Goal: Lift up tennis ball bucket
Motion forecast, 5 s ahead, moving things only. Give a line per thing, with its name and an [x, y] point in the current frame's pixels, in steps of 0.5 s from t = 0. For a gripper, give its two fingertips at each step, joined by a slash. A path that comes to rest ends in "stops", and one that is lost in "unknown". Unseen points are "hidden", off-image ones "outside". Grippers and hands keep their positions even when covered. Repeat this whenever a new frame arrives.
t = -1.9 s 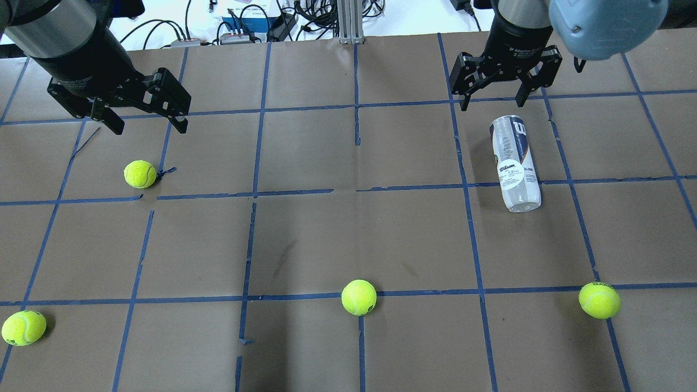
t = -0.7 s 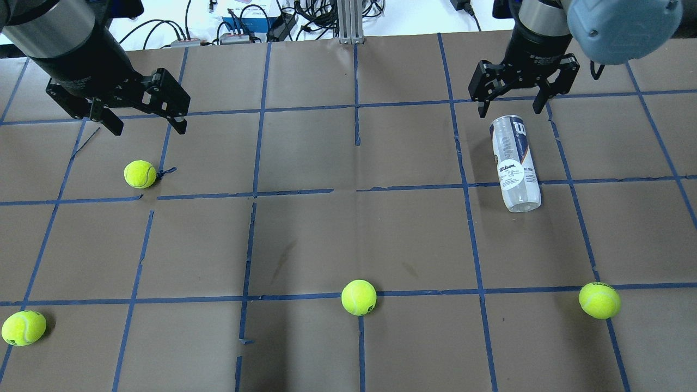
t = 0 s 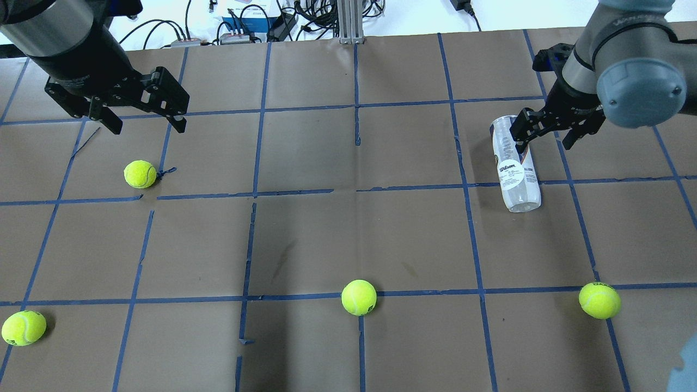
clear Wilson tennis ball can: [515, 163] [515, 163] [516, 163] [515, 163] [504, 156] [477, 143] [409, 123] [377, 122] [363, 123] [357, 127] [355, 128]
robot's left gripper: [124, 130]/[182, 128] [123, 130]/[181, 128] [123, 130]/[181, 128] [124, 130]/[182, 128] [124, 130]/[182, 128] [124, 130]/[182, 128] [124, 130]/[182, 128] [126, 130]/[183, 128] [131, 128]/[188, 126] [154, 143]/[206, 141] [189, 154]/[233, 152]
robot's right gripper: [519, 153]/[561, 149] [512, 163]/[551, 160] [504, 164]/[542, 164] [501, 165]/[533, 166] [494, 159]/[514, 157] [432, 138]/[449, 126] [397, 131]/[404, 109] [374, 132]/[376, 109] [366, 135]/[366, 112] [363, 140]/[363, 105] [364, 120]/[366, 83]

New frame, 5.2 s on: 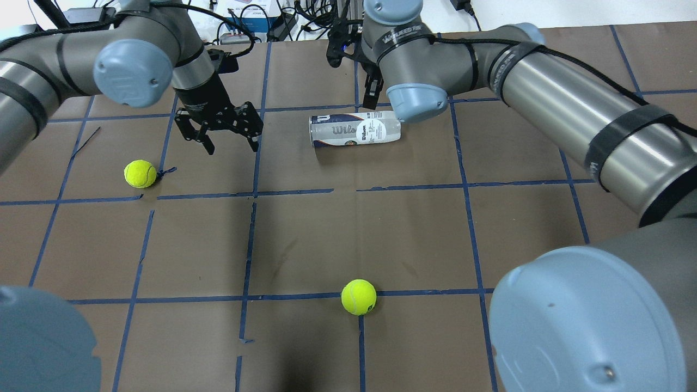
clear Wilson tennis ball can: [355, 128] [355, 128] [356, 128] [357, 128] [360, 125] [363, 118] [357, 112] [323, 110] [301, 104] stops
robot's left gripper: [219, 151]/[258, 148] [276, 141]/[307, 129] [302, 130]/[328, 113] [313, 127]/[336, 110] [330, 114]/[336, 110] [348, 95]/[350, 94] [355, 86]/[357, 85] [330, 90]/[332, 90] [313, 91]/[316, 91] [311, 92]/[325, 96] [283, 74]/[326, 85]
robot's right gripper: [374, 98]/[385, 61] [420, 84]/[452, 56] [475, 87]/[520, 71] [482, 89]/[534, 84] [483, 88]/[536, 84] [481, 87]/[534, 84] [480, 87]/[532, 84] [474, 89]/[526, 85] [472, 92]/[524, 88] stops

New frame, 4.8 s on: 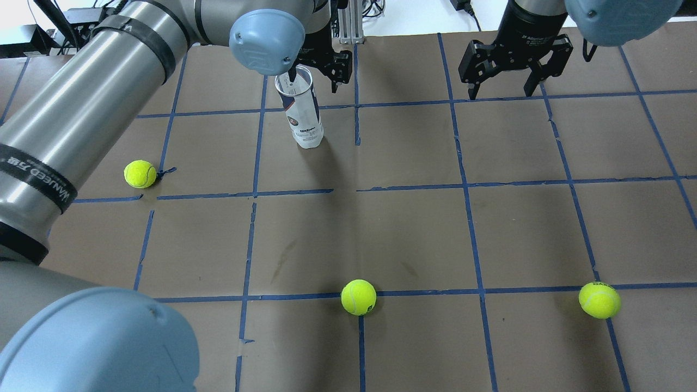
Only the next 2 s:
robot's left gripper: [295, 80]/[332, 89] [230, 74]/[280, 81] [156, 93]/[214, 95] [164, 117]/[220, 116] [168, 122]/[224, 120]

